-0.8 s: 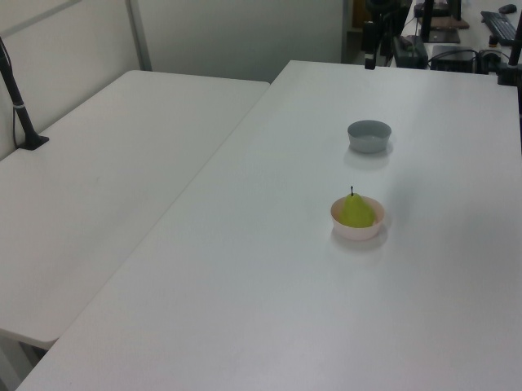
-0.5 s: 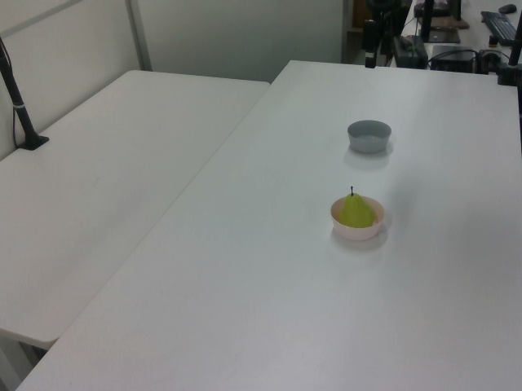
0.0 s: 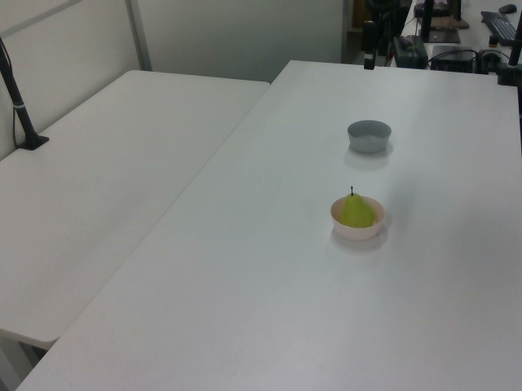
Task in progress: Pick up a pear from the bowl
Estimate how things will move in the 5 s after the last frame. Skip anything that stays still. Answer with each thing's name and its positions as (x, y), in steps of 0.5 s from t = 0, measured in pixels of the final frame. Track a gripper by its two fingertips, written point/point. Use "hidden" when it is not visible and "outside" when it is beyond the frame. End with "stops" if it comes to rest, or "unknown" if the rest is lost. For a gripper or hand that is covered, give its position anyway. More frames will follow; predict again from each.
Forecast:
green pear: (356, 213) (356, 213) (356, 213) (356, 213) (356, 213) (355, 213) (352, 205) (354, 142) (351, 106) (345, 116) (338, 137)
gripper: (381, 57)/(369, 70) (364, 88)/(360, 105) (353, 123)/(356, 143) (355, 177)/(363, 200) (352, 195)/(363, 220) (355, 206)/(365, 224) (354, 203)/(364, 220) (354, 139)/(363, 154) (355, 102)/(361, 116) (356, 99)/(359, 111) (342, 133)/(344, 146)

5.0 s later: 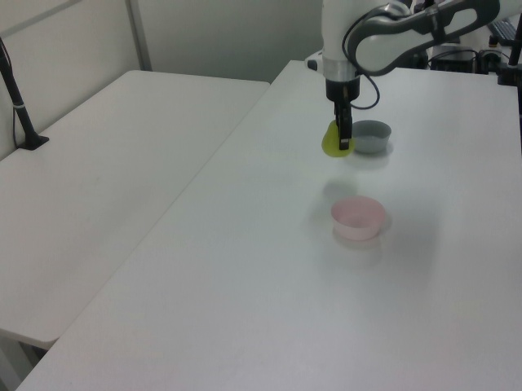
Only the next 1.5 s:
green pear: (338, 139) (337, 164) (337, 169) (337, 169)
gripper: (342, 135)/(344, 148) (340, 162)/(343, 176) (337, 153)/(341, 173) (365, 90)/(358, 107)

